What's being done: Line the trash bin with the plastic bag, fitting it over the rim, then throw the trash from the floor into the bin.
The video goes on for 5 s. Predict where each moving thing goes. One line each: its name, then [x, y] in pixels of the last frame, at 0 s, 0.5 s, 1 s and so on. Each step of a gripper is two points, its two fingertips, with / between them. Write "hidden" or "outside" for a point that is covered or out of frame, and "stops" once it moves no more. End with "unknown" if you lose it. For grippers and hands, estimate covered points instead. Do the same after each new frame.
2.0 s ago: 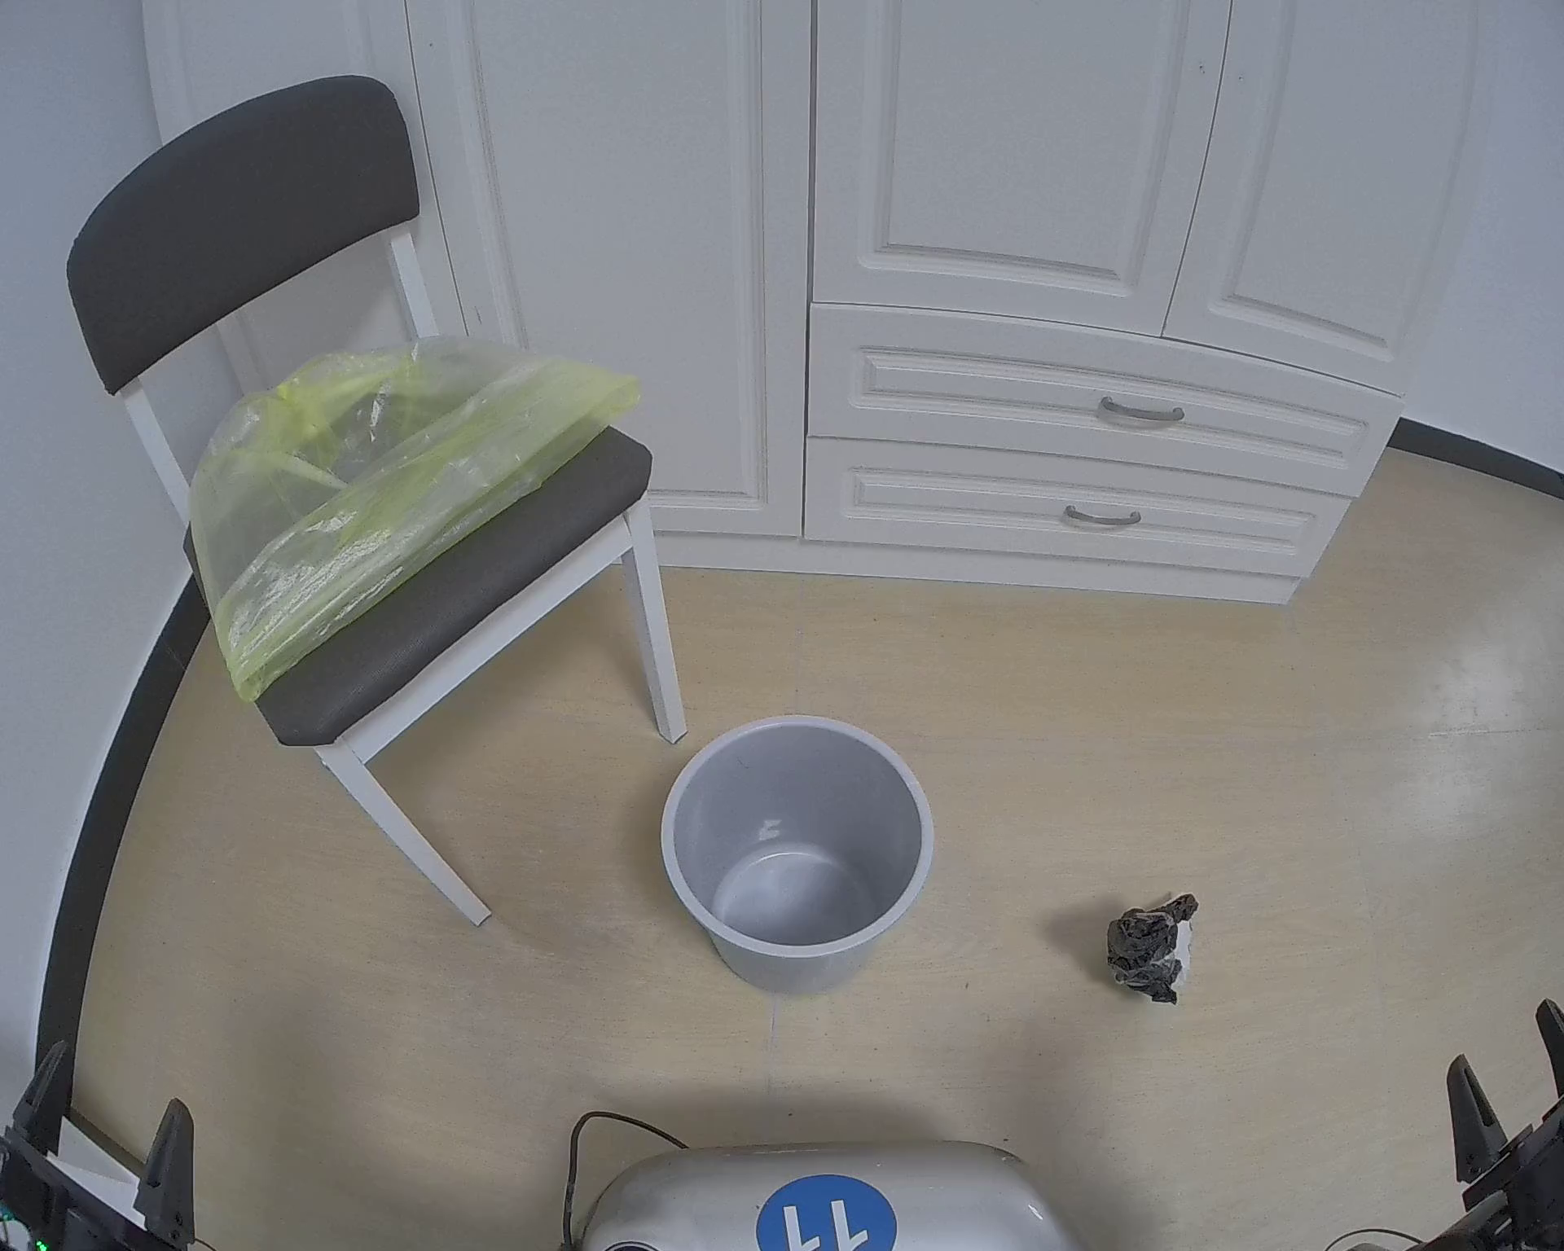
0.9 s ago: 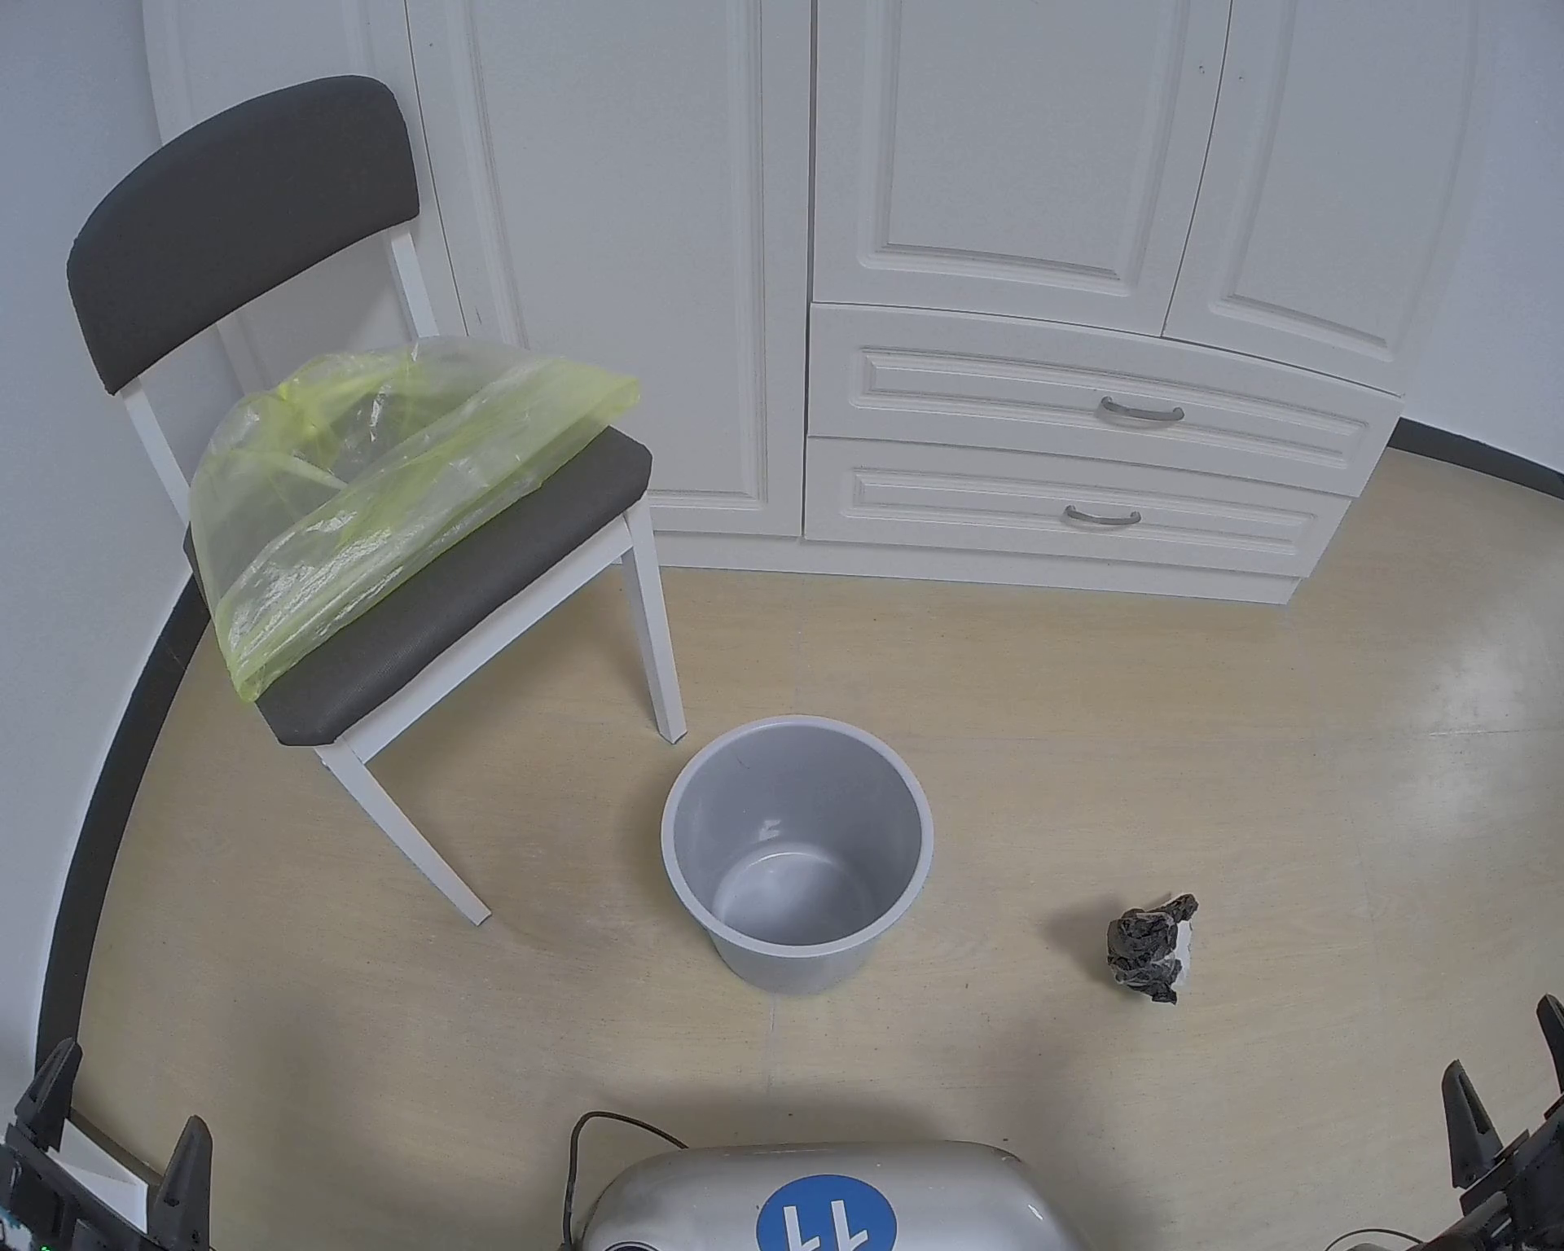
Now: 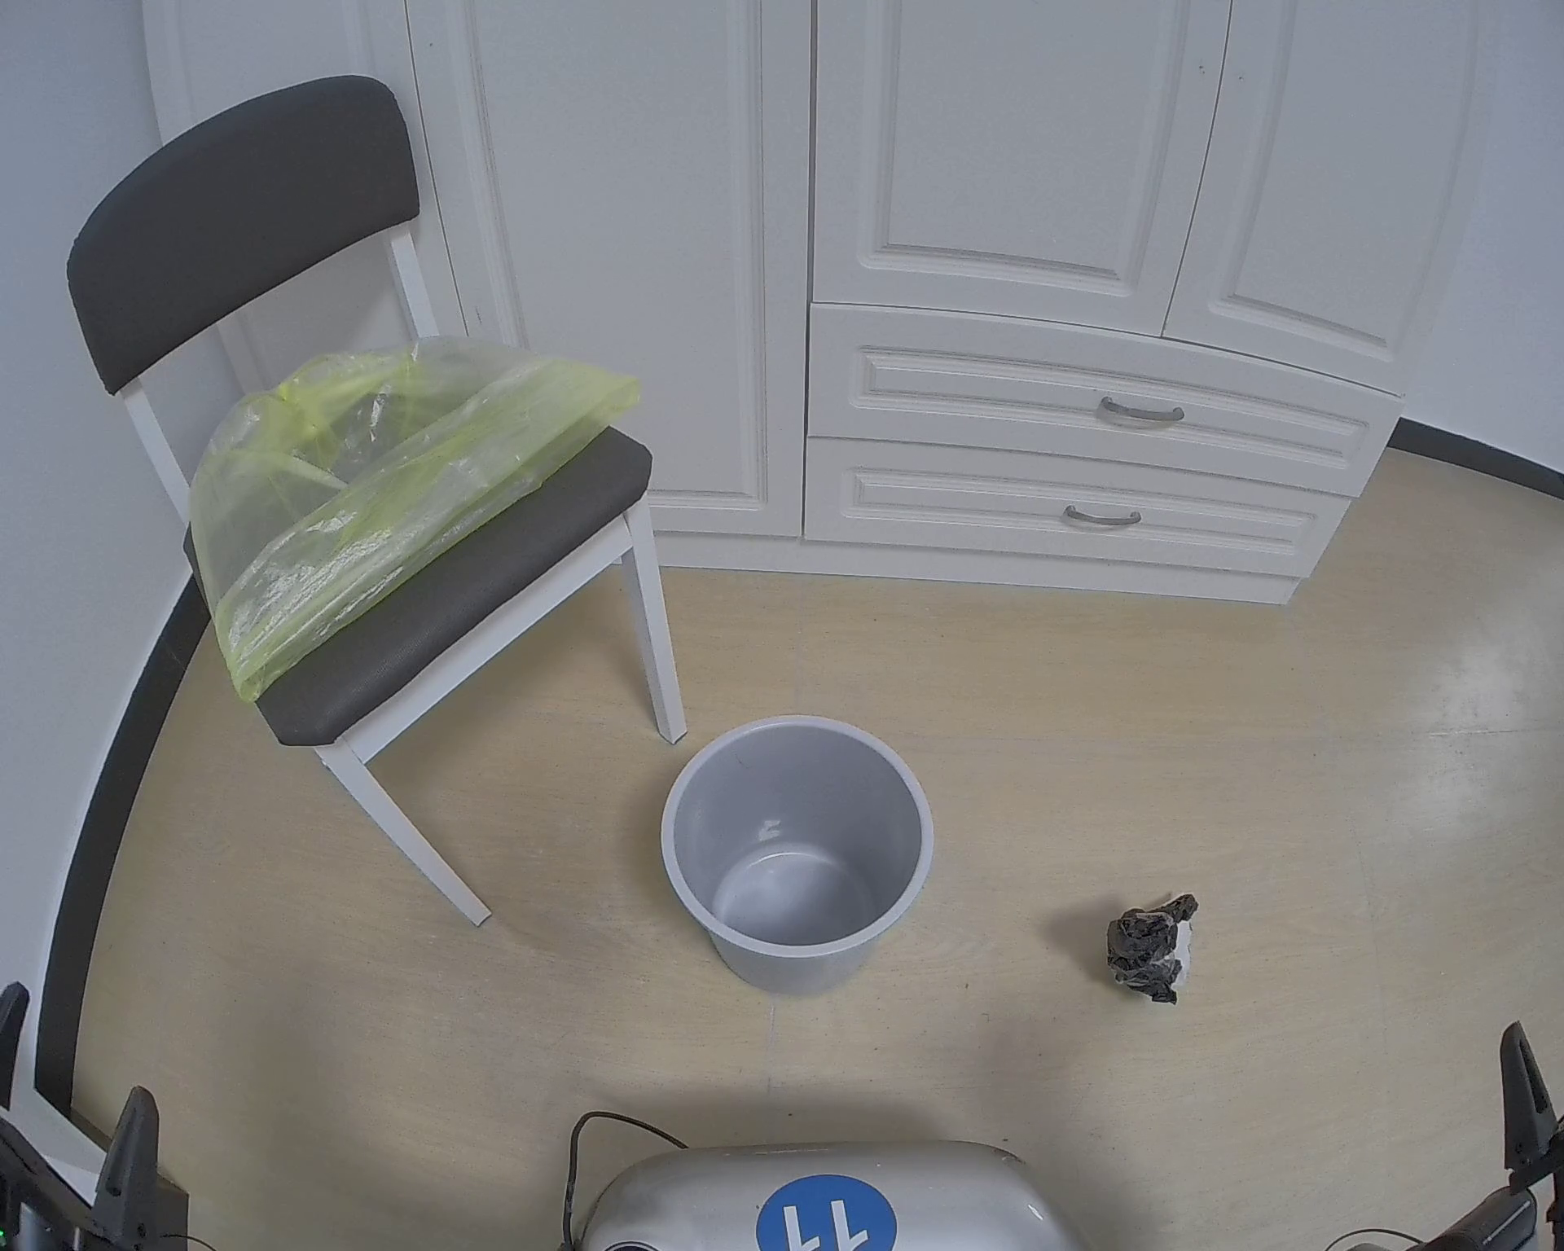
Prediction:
yellow plastic bag: [379, 484] [379, 484] [379, 484] [379, 484] [379, 482] [379, 480] [379, 479] [384, 471] [396, 456] [397, 452] [410, 457]
robot's left gripper: [24, 991]/[141, 1086] [54, 975]/[170, 1077] [86, 883]/[189, 927] [93, 824]/[211, 856] [117, 730]/[242, 772] [128, 681]/[240, 734] [146, 640]/[251, 688] [167, 601]/[270, 641] [188, 551]/[293, 585] [241, 567]/[252, 570] [272, 558]/[278, 559]
robot's right gripper: [1512, 1027]/outside [1528, 967]/outside [1448, 852]/[1513, 792] [1377, 834]/[1454, 769] [1309, 878]/[1408, 790] [1324, 825]/[1421, 745] [1341, 809]/[1435, 733] [1364, 776]/[1453, 710] [1390, 753]/[1473, 693] [1397, 751]/[1477, 691] [1406, 754]/[1485, 693]

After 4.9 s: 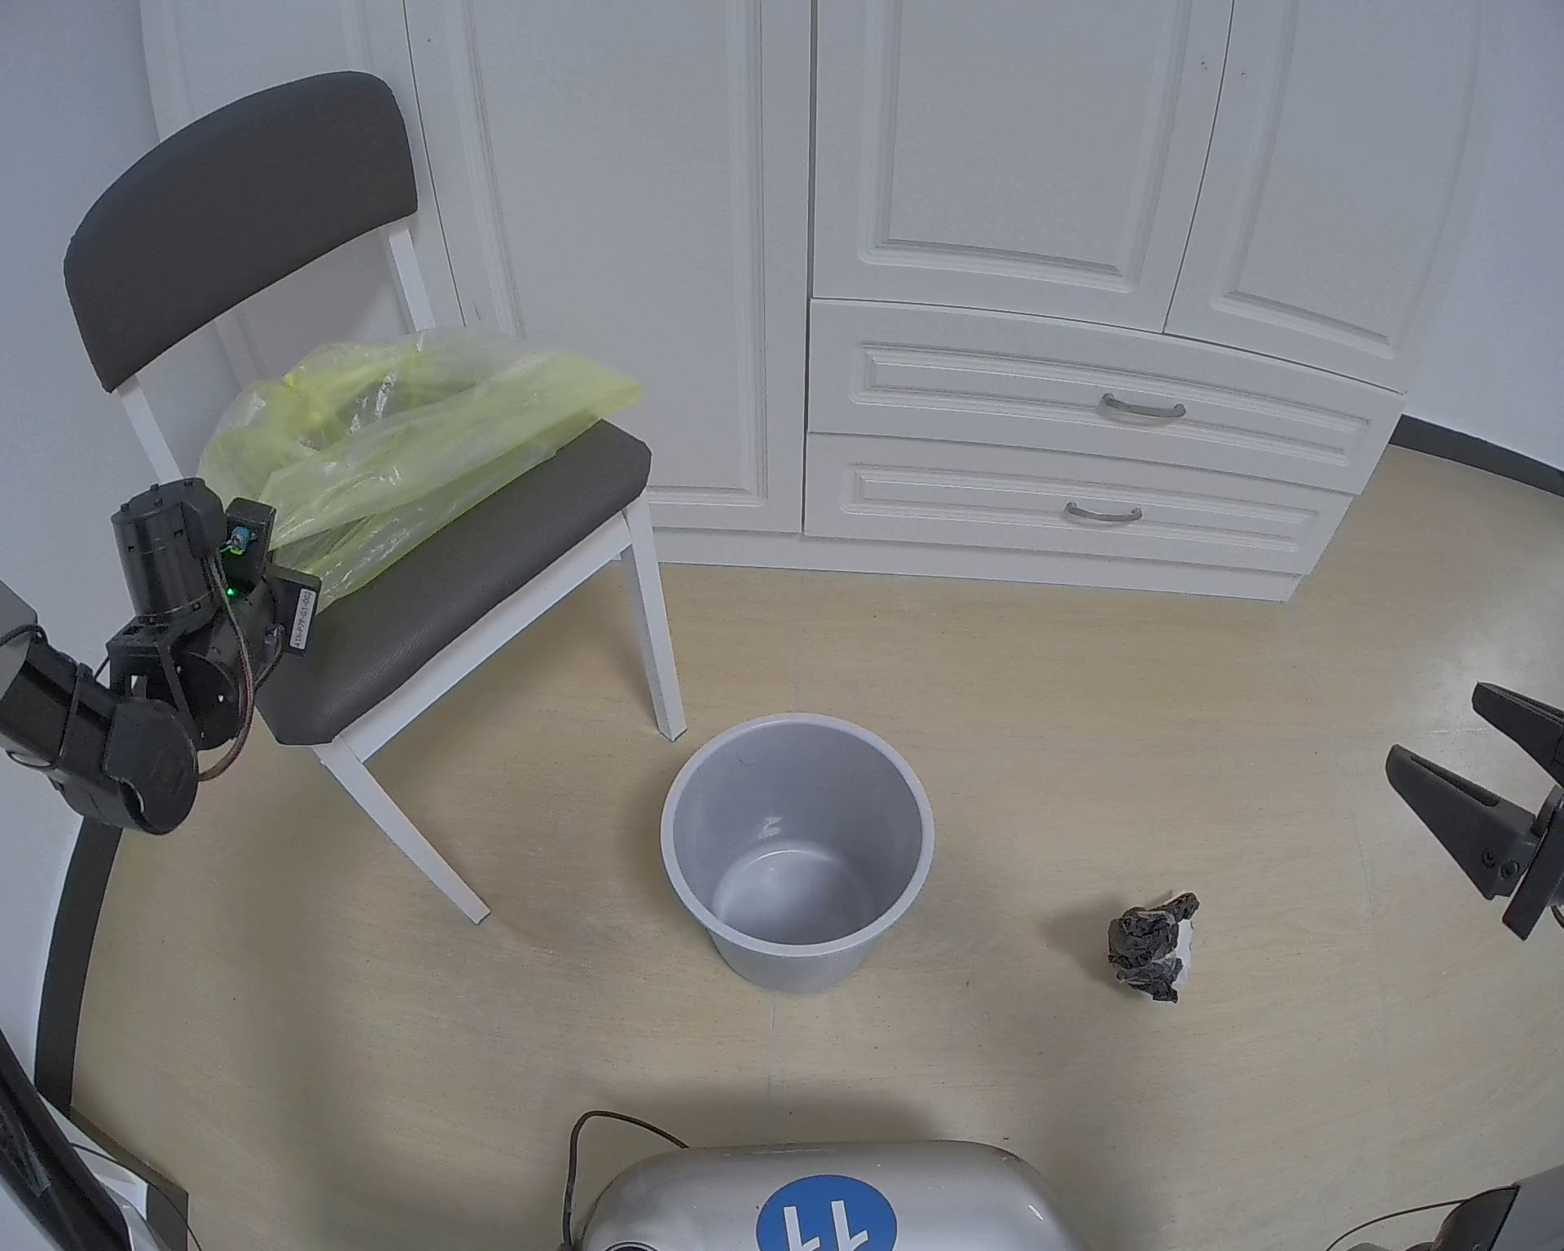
yellow plastic bag: [401, 450] [446, 484] [497, 519] [542, 551] [599, 590] [627, 651] [615, 680] [586, 635] [556, 574] [525, 513] [508, 531]
robot's left gripper: [260, 550]/[266, 552] [330, 552]/[337, 553] [393, 562]/[400, 563] [422, 547]/[430, 548] [459, 461]/[468, 461] [438, 334]/[448, 332] [391, 264]/[401, 259] [326, 184]/[335, 178] [237, 114]/[244, 105] [218, 107]/[225, 98] [192, 89]/[197, 80]
robot's right gripper: [1399, 756]/[1479, 695] [1422, 743]/[1506, 685] [1372, 731]/[1469, 679] [1283, 719]/[1394, 669] [1107, 822]/[1242, 763] [969, 1011]/[1118, 917] [903, 1019]/[1057, 953] [820, 977]/[980, 953] [838, 762]/[983, 810] [889, 653]/[993, 726] [890, 697]/[990, 758]

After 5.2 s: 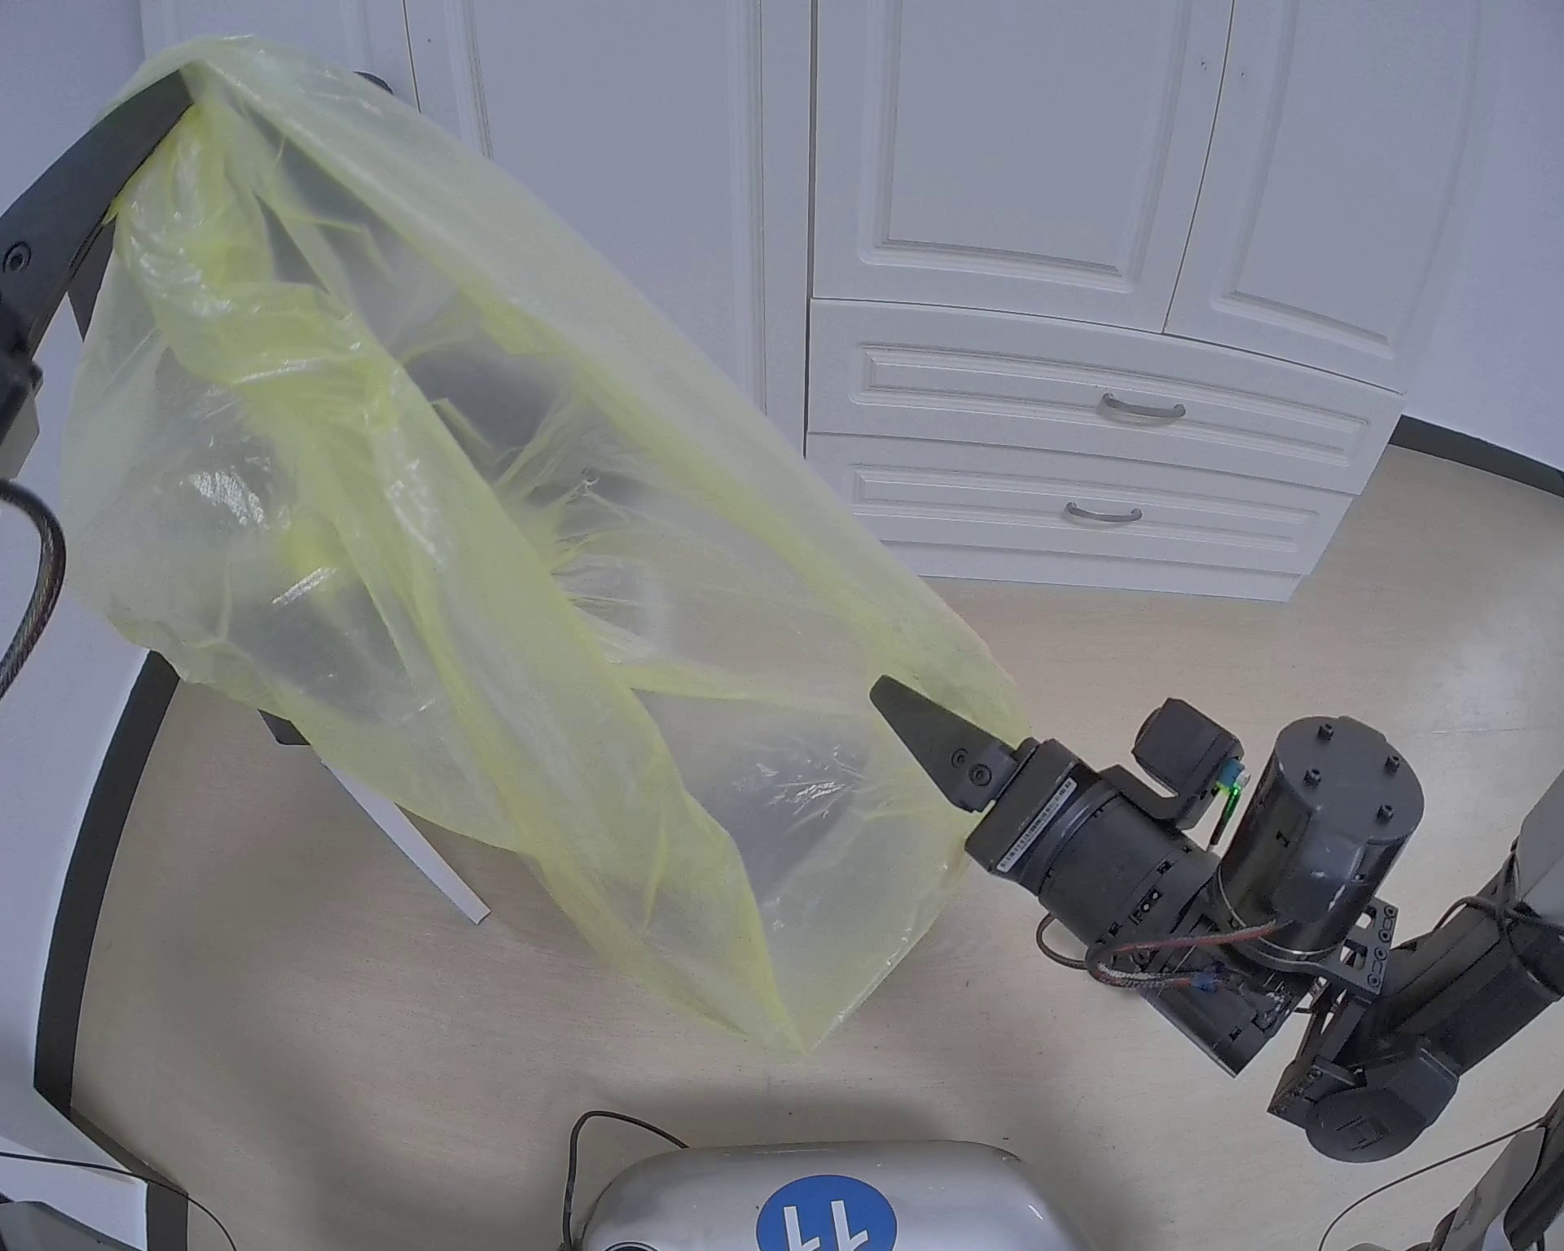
yellow plastic bag: [501, 538] [501, 562] [511, 572] [591, 609] [687, 653] [792, 698] [909, 745] [892, 757] [864, 759] [836, 761] [819, 754]
robot's left gripper: [189, 86]/[194, 76] [193, 91]/[198, 81] [224, 97]/[230, 88] [251, 142]/[257, 135] [286, 235]/[293, 230] [421, 469]/[432, 471] [494, 598]/[505, 602] [439, 599]/[449, 602] [389, 568]/[399, 571] [364, 557]/[373, 560] [336, 555]/[345, 558]
robot's right gripper: [884, 692]/[979, 752] [859, 770]/[961, 811] [865, 787]/[933, 812] [905, 789]/[911, 791] [971, 767]/[978, 768] [1065, 682]/[1072, 684] [1163, 597]/[1169, 600] [1197, 654]/[1205, 654] [1206, 746]/[1214, 744] [1224, 755]/[1232, 753] [1254, 745]/[1262, 743]

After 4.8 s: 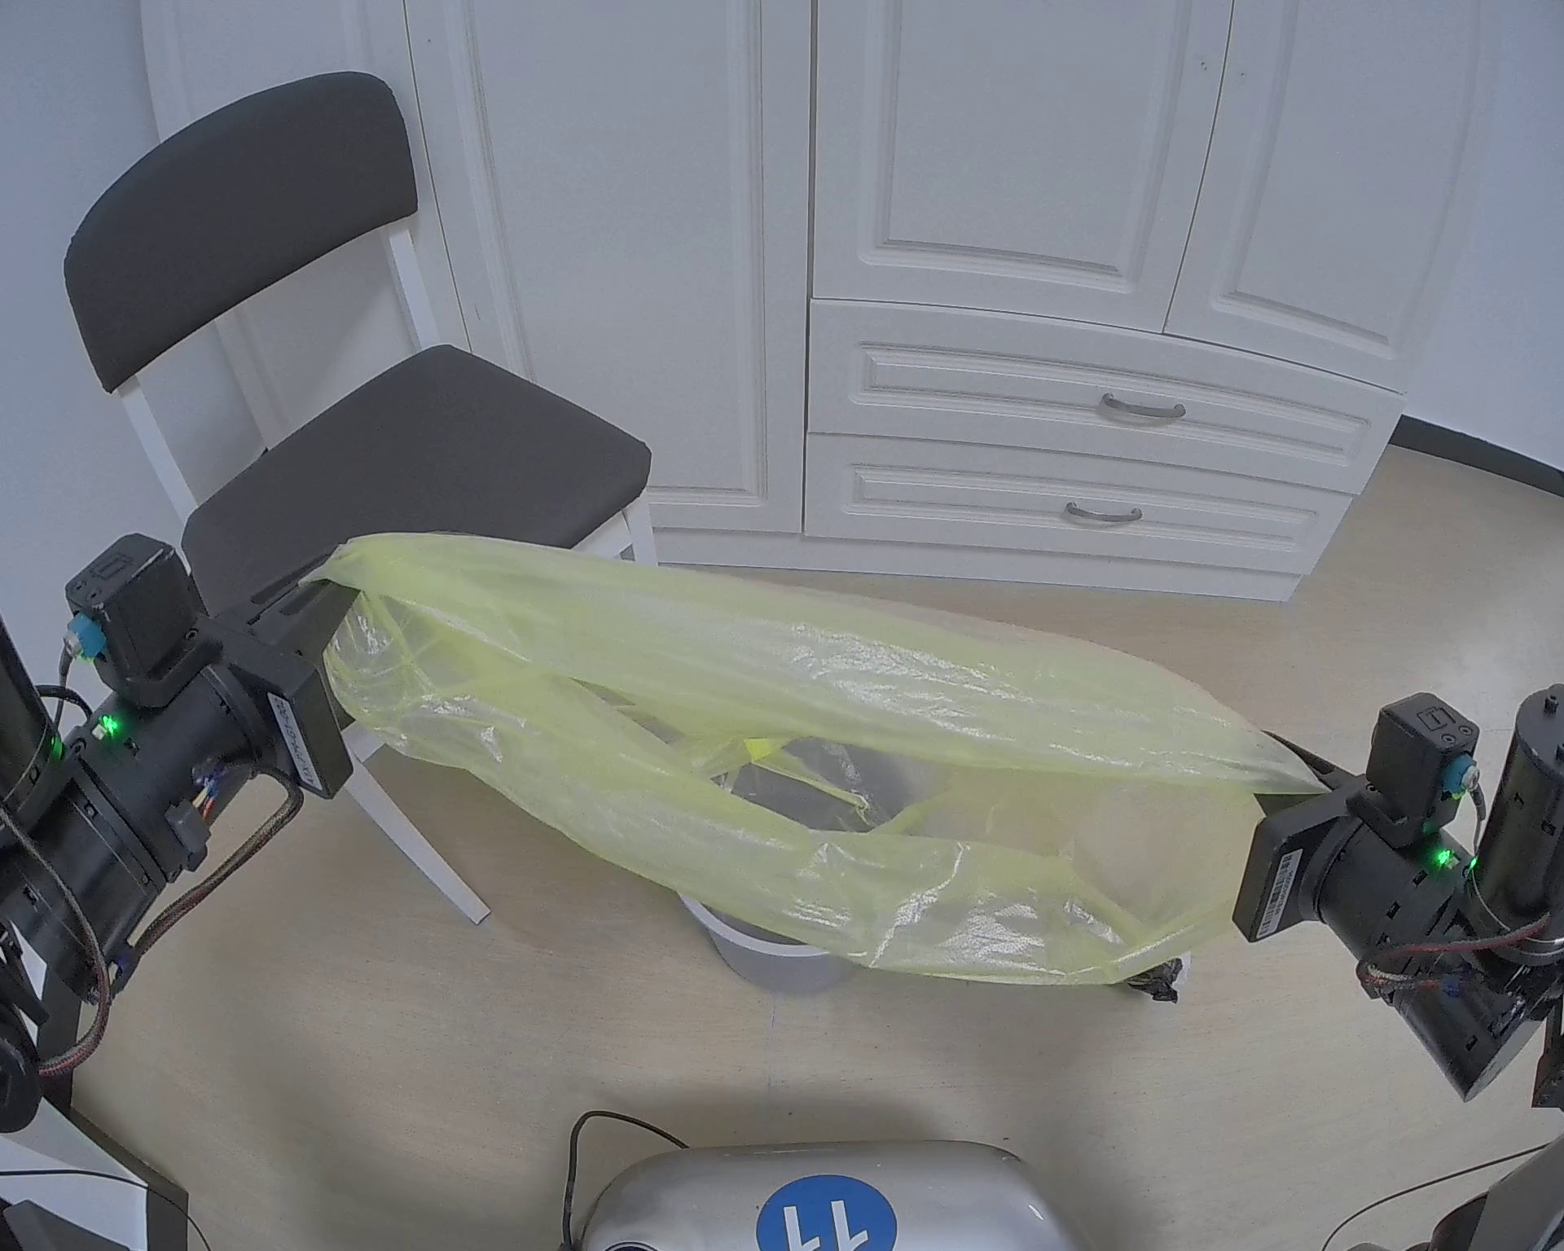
yellow plastic bag: [819, 762] [820, 753] [824, 795] [858, 816] [872, 811] [834, 806] [777, 806] [781, 796] [787, 818] [810, 832] [826, 821]
robot's left gripper: [347, 557]/[356, 559] [334, 559]/[342, 562] [390, 566]/[399, 569] [524, 558]/[534, 562] [654, 549]/[665, 554] [754, 600]/[765, 604] [763, 559]/[773, 560] [783, 577]/[792, 577] [834, 668]/[842, 668] [882, 724]/[889, 723] [892, 718]/[899, 717]
robot's right gripper: [1247, 745]/[1255, 742] [1265, 745]/[1273, 743] [1248, 750]/[1256, 748] [1212, 732]/[1220, 730] [1130, 686]/[1139, 685] [997, 709]/[1007, 705] [900, 672]/[908, 673] [895, 688]/[901, 690] [904, 766]/[910, 767] [934, 779]/[939, 780] [967, 766]/[971, 768]

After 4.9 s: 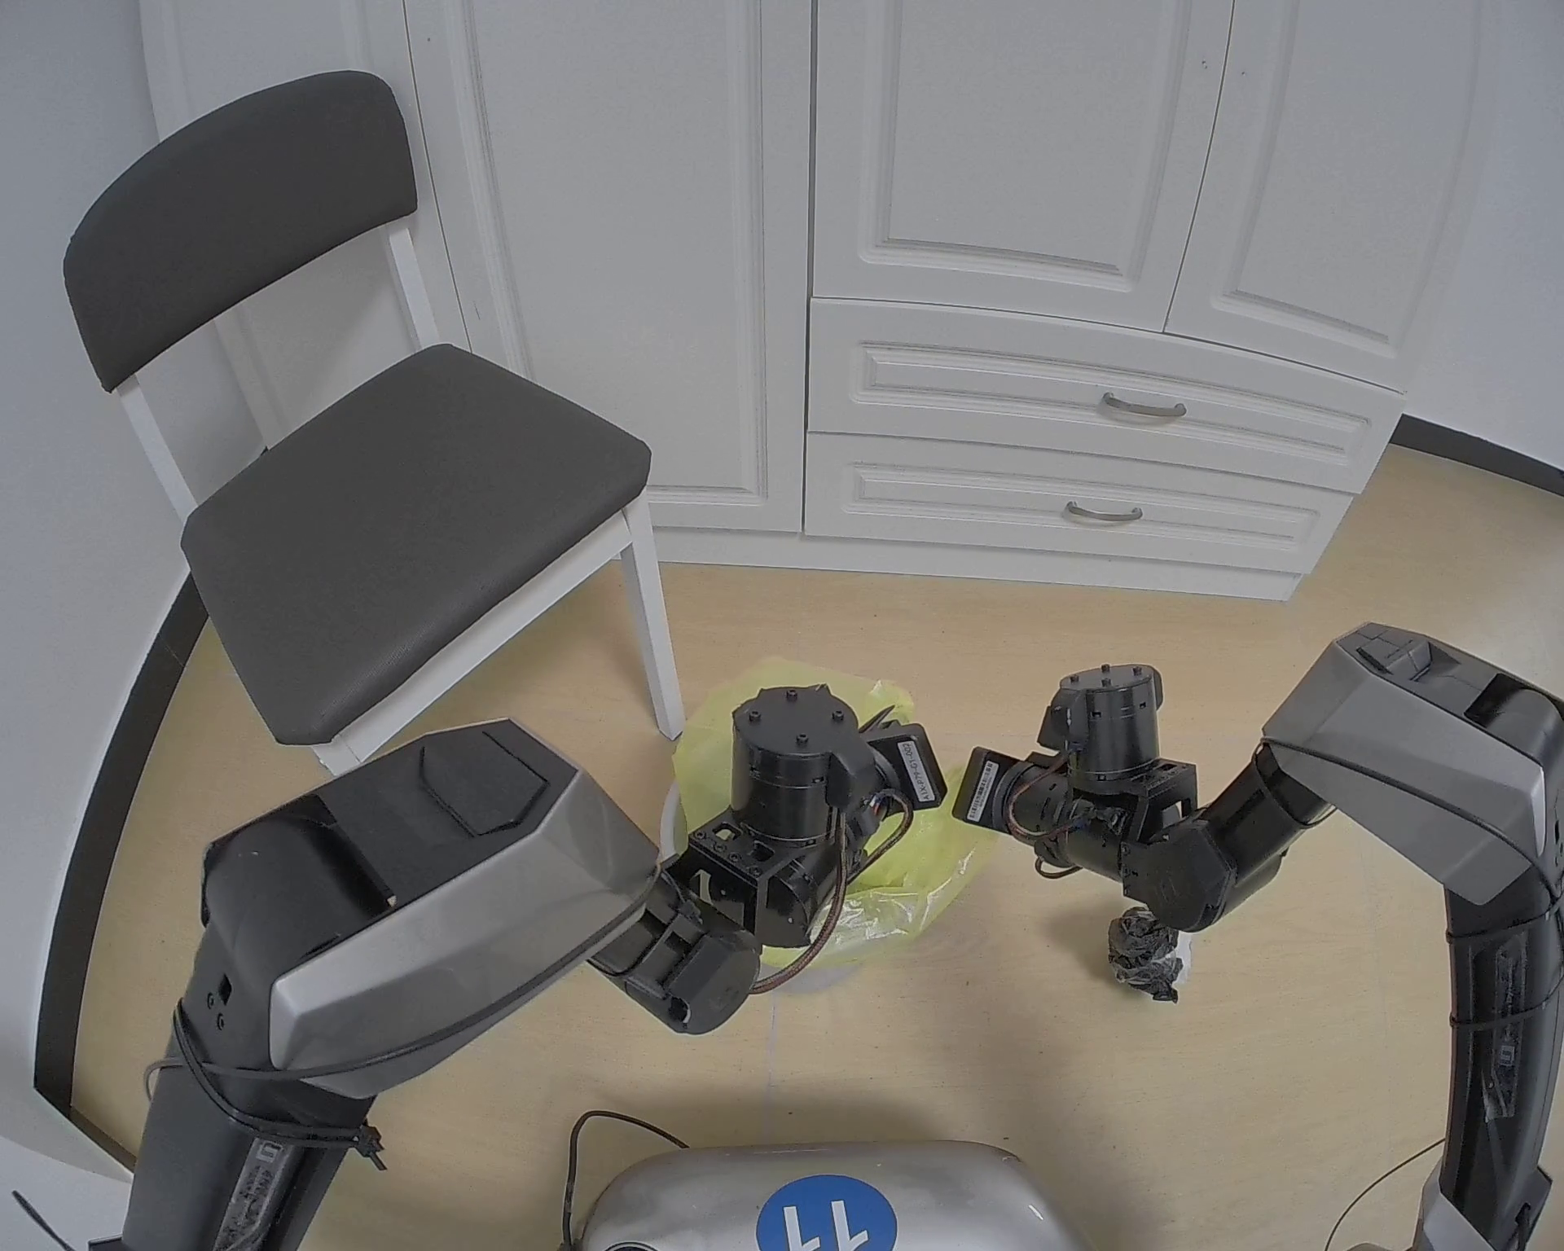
yellow plastic bag: [824, 819] [833, 832] [843, 845] [816, 856] [796, 868] [800, 875] [790, 850] [790, 838] [803, 842] [816, 847] [825, 858]
robot's left gripper: [892, 712]/[898, 711] [900, 742]/[906, 740] [838, 725]/[844, 723] [733, 735]/[738, 734] [716, 746]/[722, 746] [728, 763]/[733, 762] [693, 685]/[698, 683] [730, 734]/[735, 733] [717, 719]/[722, 718] [647, 733]/[653, 734] [606, 781]/[612, 782]
robot's right gripper: [962, 777]/[966, 779] [986, 709]/[991, 711] [926, 701]/[930, 703] [826, 734]/[830, 737] [835, 763]/[839, 766] [867, 756]/[871, 758] [889, 689]/[892, 692] [861, 749]/[865, 751] [892, 742]/[897, 743] [999, 750]/[1004, 749] [1060, 802]/[1064, 800]

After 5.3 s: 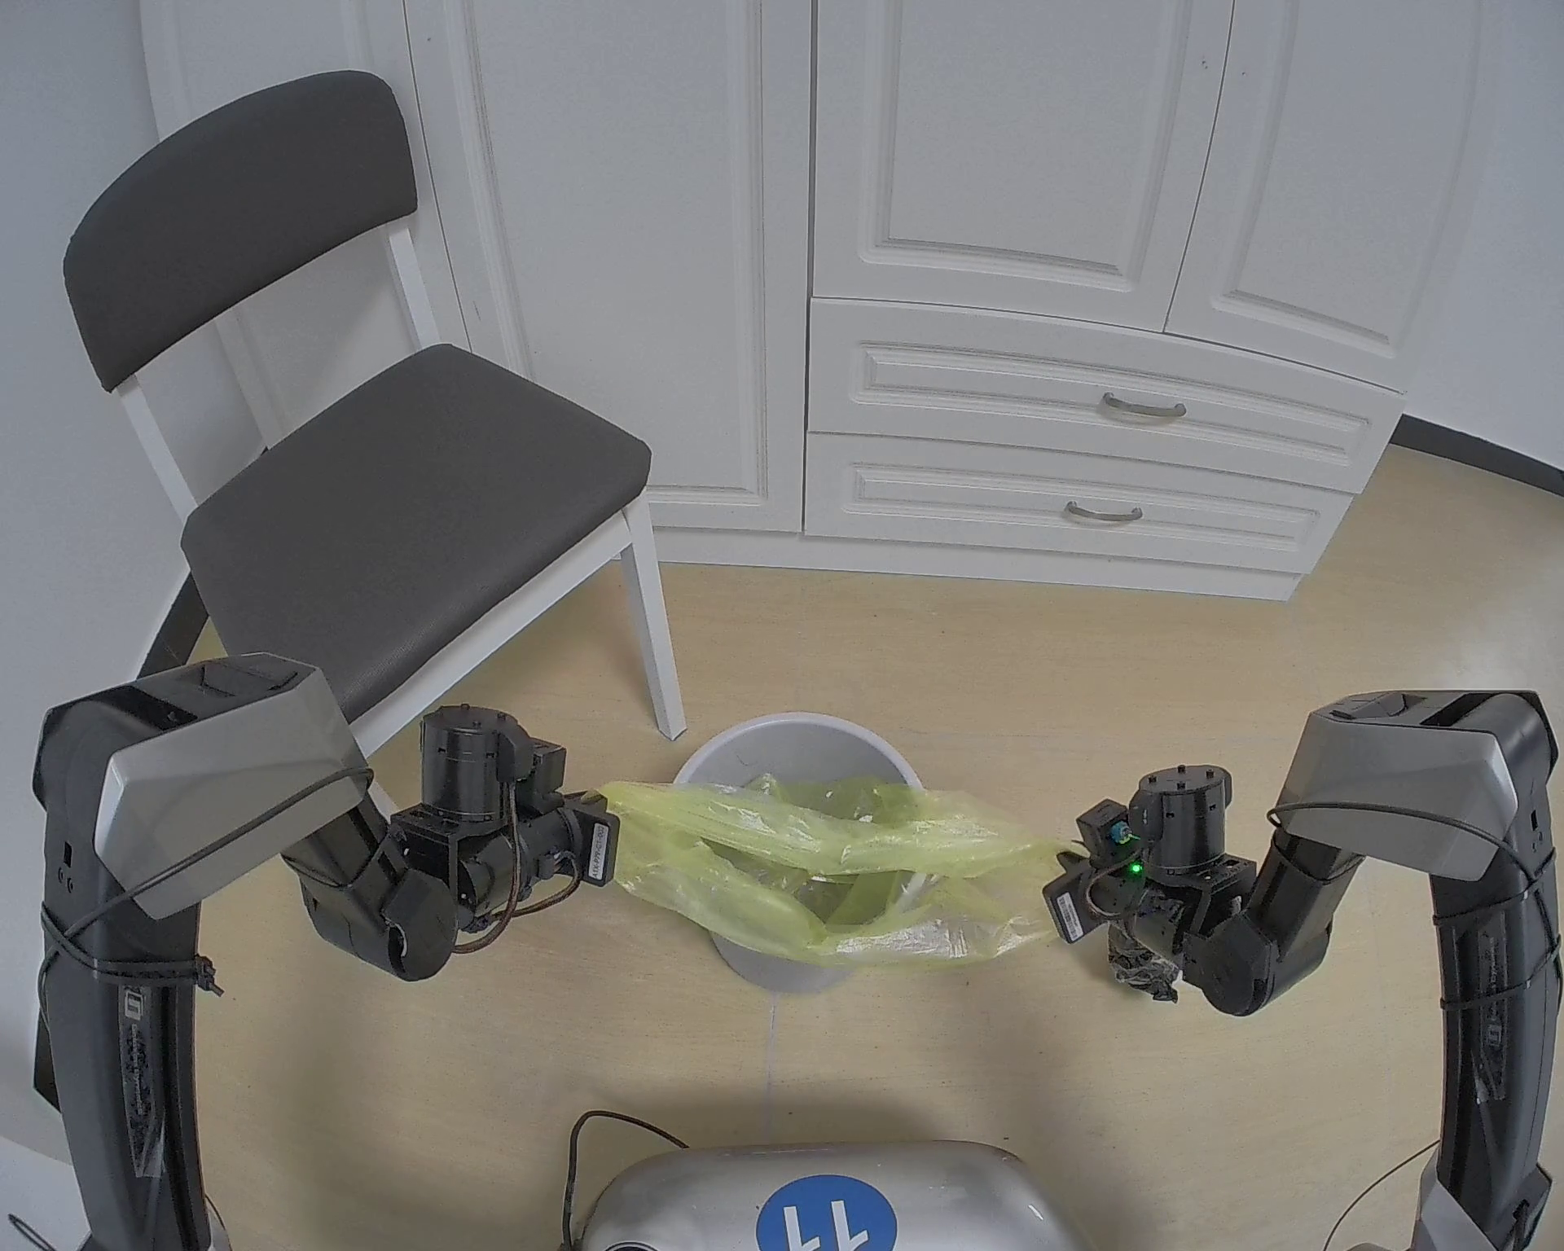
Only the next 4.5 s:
yellow plastic bag: [826, 870] [826, 882] [831, 892] stops
robot's left gripper: [595, 798]/[601, 800] [586, 841]/[591, 844] [588, 872]/[593, 875] [591, 890]/[596, 894] [604, 863]/[609, 866] [611, 878]/[616, 881] [608, 879]/[613, 882] [609, 876]/[615, 879] [610, 867]/[616, 870] [612, 864]/[618, 866]
robot's right gripper: [1064, 853]/[1069, 850] [1085, 893]/[1089, 889] [1087, 922]/[1091, 917] [1085, 941]/[1088, 936] [1041, 911]/[1045, 908] [1038, 916]/[1042, 912] [1000, 965]/[1077, 893] [999, 980]/[1070, 893] [1002, 932]/[1066, 829] [968, 905]/[1068, 810]

